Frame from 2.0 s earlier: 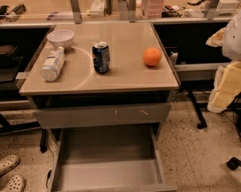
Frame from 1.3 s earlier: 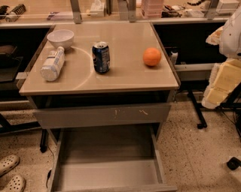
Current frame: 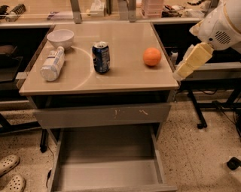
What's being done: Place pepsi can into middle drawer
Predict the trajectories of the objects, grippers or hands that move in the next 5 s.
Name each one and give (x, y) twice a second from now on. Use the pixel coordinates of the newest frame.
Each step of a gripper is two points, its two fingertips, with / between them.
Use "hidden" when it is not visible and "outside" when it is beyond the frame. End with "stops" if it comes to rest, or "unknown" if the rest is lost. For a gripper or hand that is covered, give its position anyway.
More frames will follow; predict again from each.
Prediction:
robot gripper with yellow fingers: (177, 78)/(191, 30) (154, 75)/(166, 35) (140, 72)/(152, 36) (137, 70)/(147, 37) (124, 68)/(130, 38) (118, 68)/(124, 39) (101, 71)/(108, 43) (100, 69)/(107, 44) (99, 66)/(103, 48) (98, 63)/(101, 50) (99, 64)/(102, 50)

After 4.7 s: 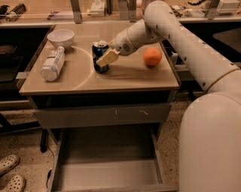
blue Pepsi can: (101, 57) (101, 58) (105, 62) (110, 67) (113, 73) (115, 74) (120, 84) (124, 96) (123, 103) (121, 114) (120, 130)
robot gripper with yellow fingers: (98, 63)/(101, 50) (99, 64)/(102, 50) (103, 68)/(106, 54) (107, 74)/(111, 60) (109, 81)/(114, 66) (111, 82)/(116, 67) (114, 92)/(120, 77) (117, 104)/(124, 89) (116, 111)/(124, 97) (114, 122)/(122, 108) (111, 136)/(121, 125)

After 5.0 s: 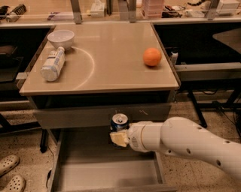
blue Pepsi can: (120, 130) (118, 135) (116, 142) (115, 149) (117, 154) (115, 156) (113, 156) (112, 154) (115, 148) (115, 149) (116, 150)
robot gripper with yellow fingers: (111, 136)/(121, 125) (109, 141)/(120, 131) (108, 148)/(119, 139) (108, 155)/(118, 146) (109, 159)/(120, 151) (107, 160)/(119, 153) (105, 160)/(118, 153) (105, 157)/(119, 152) (108, 150)/(124, 147) (108, 151)/(124, 148) (108, 152)/(124, 149)

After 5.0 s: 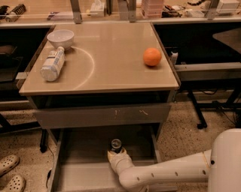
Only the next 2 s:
robot gripper with yellow fingers: (108, 152)/(124, 149) (108, 152)/(124, 149) (108, 153)/(124, 149) (105, 154)/(126, 149) (97, 157)/(132, 150)

